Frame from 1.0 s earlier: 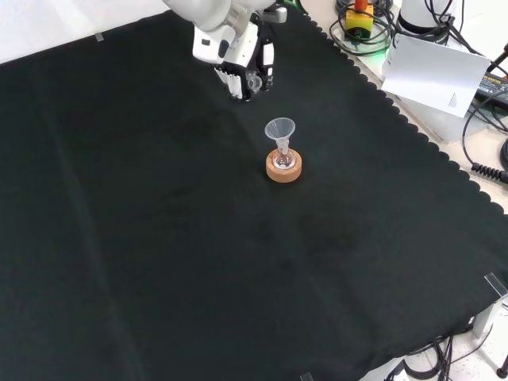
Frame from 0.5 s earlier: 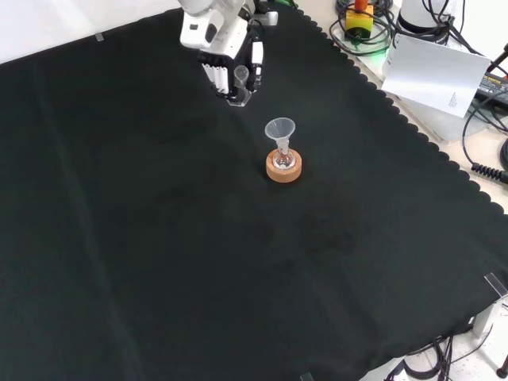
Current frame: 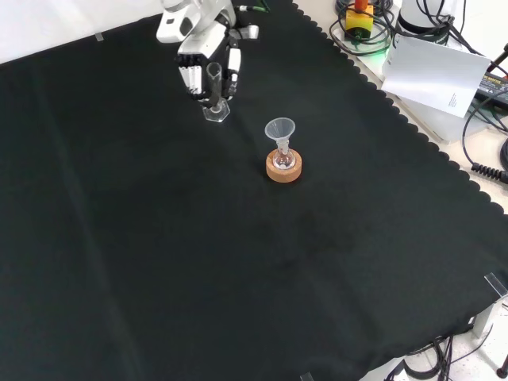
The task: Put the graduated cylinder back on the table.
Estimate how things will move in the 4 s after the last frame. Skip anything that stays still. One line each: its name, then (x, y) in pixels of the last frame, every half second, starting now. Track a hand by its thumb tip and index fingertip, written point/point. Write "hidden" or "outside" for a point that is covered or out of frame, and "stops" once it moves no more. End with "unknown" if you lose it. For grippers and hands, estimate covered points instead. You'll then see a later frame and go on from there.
clear graduated cylinder: (215, 94) (187, 111) (174, 123) (164, 133) (166, 136) (169, 138) (168, 138) stops
robot hand: (229, 96)/(210, 103) (199, 115)/(182, 120) (185, 126)/(168, 130) (175, 137)/(159, 140) (177, 138)/(161, 142) (179, 140)/(162, 143) (179, 139)/(159, 145) (177, 130)/(148, 139) (174, 110)/(133, 116)

